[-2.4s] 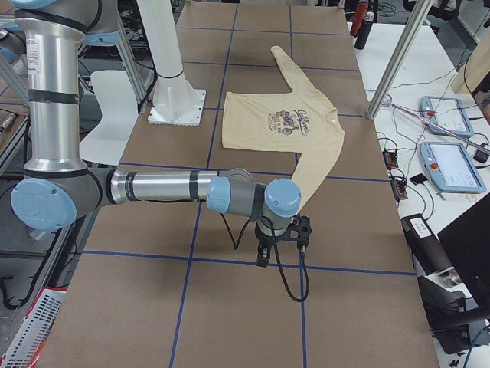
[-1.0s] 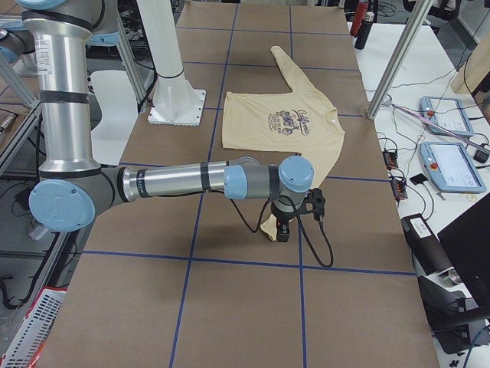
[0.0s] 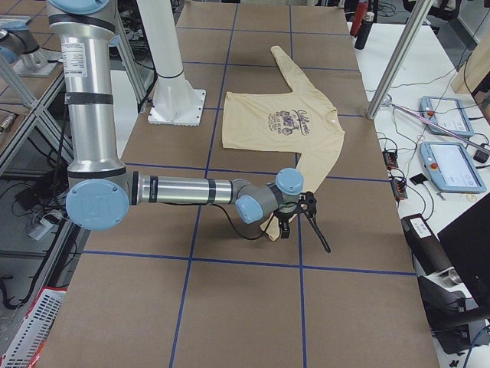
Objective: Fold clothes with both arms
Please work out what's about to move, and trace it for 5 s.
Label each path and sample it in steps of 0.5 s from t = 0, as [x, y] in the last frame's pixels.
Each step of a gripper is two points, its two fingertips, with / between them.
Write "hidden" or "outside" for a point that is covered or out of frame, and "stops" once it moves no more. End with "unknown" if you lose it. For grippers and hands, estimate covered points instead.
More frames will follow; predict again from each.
robot's right gripper: [280, 213]/[283, 234] [274, 215]/[277, 236] [271, 220]/[273, 241] [270, 223]/[271, 244] [268, 228]/[269, 244] [268, 231]/[268, 242] [271, 231]/[271, 231] [275, 214]/[275, 214] [287, 178]/[287, 178] [296, 136]/[296, 136] [309, 103]/[309, 103]

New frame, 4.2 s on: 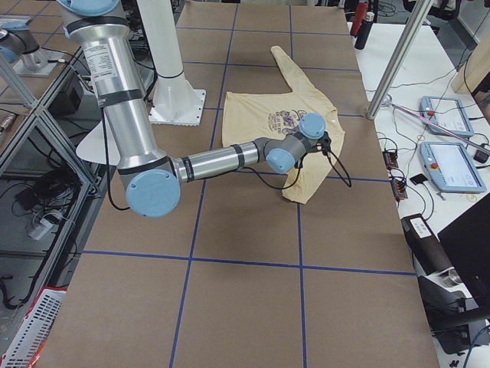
yellow long-sleeve printed shirt: [291, 127] [290, 123] [289, 120] stops
robot's left gripper: outside outside outside outside outside outside outside outside/[291, 3] [288, 14]/[288, 19] [283, 32]/[284, 39] [281, 40]/[281, 47]
robot's right gripper: [291, 162]/[292, 162] [301, 121]/[301, 121] [315, 91]/[315, 91] [317, 75]/[317, 75] [310, 74]/[310, 74] [302, 76]/[302, 80] [300, 72]/[302, 86] [303, 73]/[303, 87] [298, 89]/[299, 103] [295, 100]/[297, 114] [293, 104]/[296, 118]

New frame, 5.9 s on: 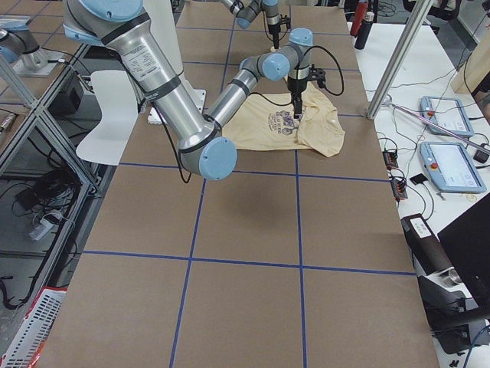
robot's left gripper: [277, 47]/[276, 54] [275, 47]/[275, 54] [274, 48]/[274, 54] [275, 49]/[275, 53] [275, 49]/[275, 49] [276, 46]/[276, 47] [293, 53]/[293, 54] [308, 46]/[309, 46] [316, 59]/[316, 59] [312, 84]/[312, 84] [308, 105]/[308, 105]
robot's right gripper: [293, 104]/[296, 118] [292, 103]/[295, 117] [292, 103]/[295, 117] [292, 103]/[294, 117] [292, 103]/[294, 118] [290, 107]/[292, 122] [284, 117]/[286, 131] [280, 125]/[282, 139] stops

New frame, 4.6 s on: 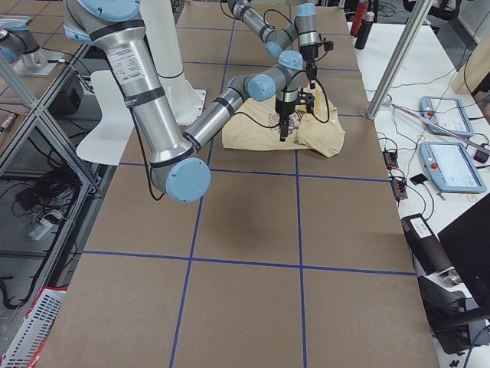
robot's left gripper: [312, 89]/[312, 89] [307, 109]/[307, 109] [301, 117]/[302, 118] [301, 114]/[302, 115] [294, 101]/[295, 103] [275, 76]/[277, 79] [264, 71]/[265, 74] [256, 75]/[258, 79] stops
robot's right gripper: [281, 126]/[282, 141] [282, 125]/[283, 140] [283, 124]/[284, 139] [284, 123]/[285, 138] [281, 117]/[281, 133] [267, 113]/[265, 129] [248, 121]/[245, 137] [232, 126]/[228, 141] [228, 134]/[223, 148] [225, 135]/[220, 149] [223, 138]/[219, 148]

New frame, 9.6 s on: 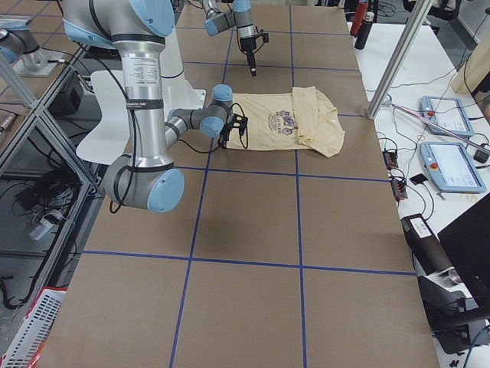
robot's left gripper: [253, 74]/[254, 77] [253, 74]/[254, 77] [252, 74]/[254, 77] [239, 81]/[241, 86] [226, 86]/[228, 94] [226, 89]/[228, 95] [228, 90]/[230, 96] stops
robot's right gripper: [227, 141]/[224, 148] [226, 143]/[225, 145] [227, 139]/[227, 139] [228, 138]/[228, 138] [229, 137]/[229, 138] [231, 136]/[231, 137] stops

